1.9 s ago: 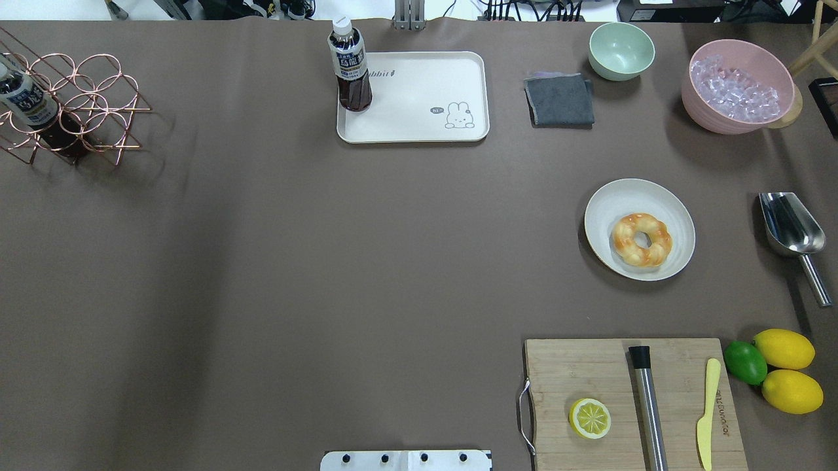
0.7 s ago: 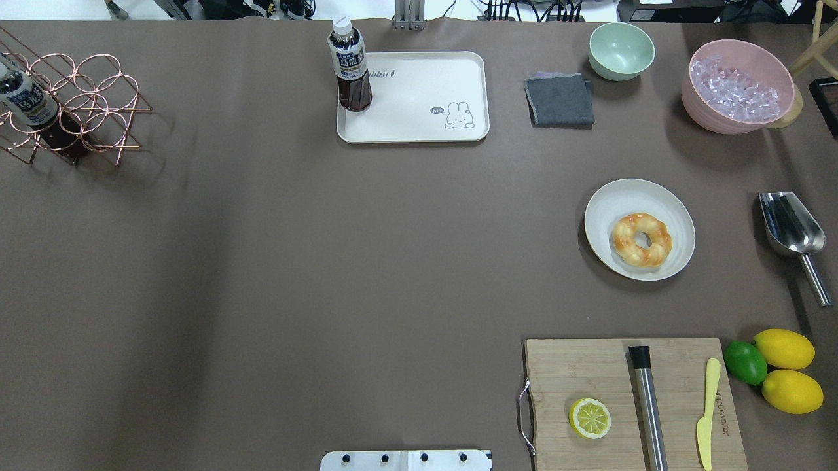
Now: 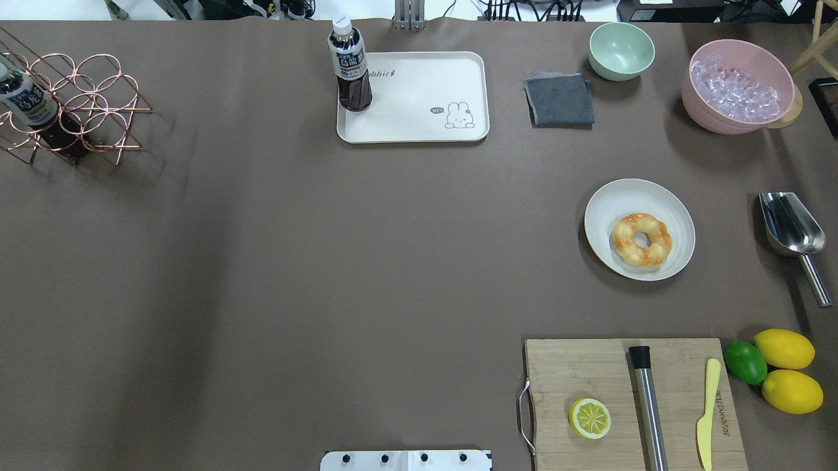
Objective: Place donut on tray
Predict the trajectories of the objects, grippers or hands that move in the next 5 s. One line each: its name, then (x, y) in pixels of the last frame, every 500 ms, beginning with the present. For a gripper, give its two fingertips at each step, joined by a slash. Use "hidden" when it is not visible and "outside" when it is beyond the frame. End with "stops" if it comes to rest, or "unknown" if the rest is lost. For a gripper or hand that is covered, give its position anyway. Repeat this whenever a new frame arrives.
white round plate: (639, 229) (639, 229) (639, 229) (639, 229) (639, 229) (639, 229) (639, 229) (636, 225) (632, 221) (629, 217) (600, 160)
golden glazed donut: (642, 241) (642, 241) (642, 241) (642, 241) (642, 241) (642, 241) (642, 241) (638, 238) (635, 234) (631, 230) (605, 174)
black robot gripper: outside outside outside outside outside outside (694, 234)/(698, 238) (690, 233)/(693, 237) (685, 232)/(689, 236) (680, 232)/(684, 236) (653, 178)/(656, 181)

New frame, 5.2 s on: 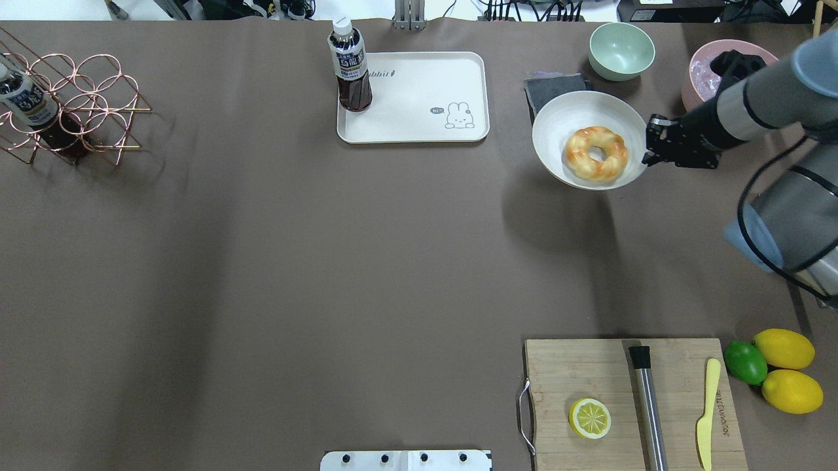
white round plate: (591, 140) (510, 101) (455, 76) (432, 72) (436, 86) stops
golden glazed donut: (596, 154) (516, 115) (458, 89) (434, 85) (436, 96) stops
black robot gripper: (643, 158)/(647, 162) (556, 120)/(560, 123) (491, 92)/(495, 96) (466, 88)/(470, 92) (469, 93)/(474, 98) (523, 88)/(529, 93) (672, 118)/(678, 122) outside outside outside outside

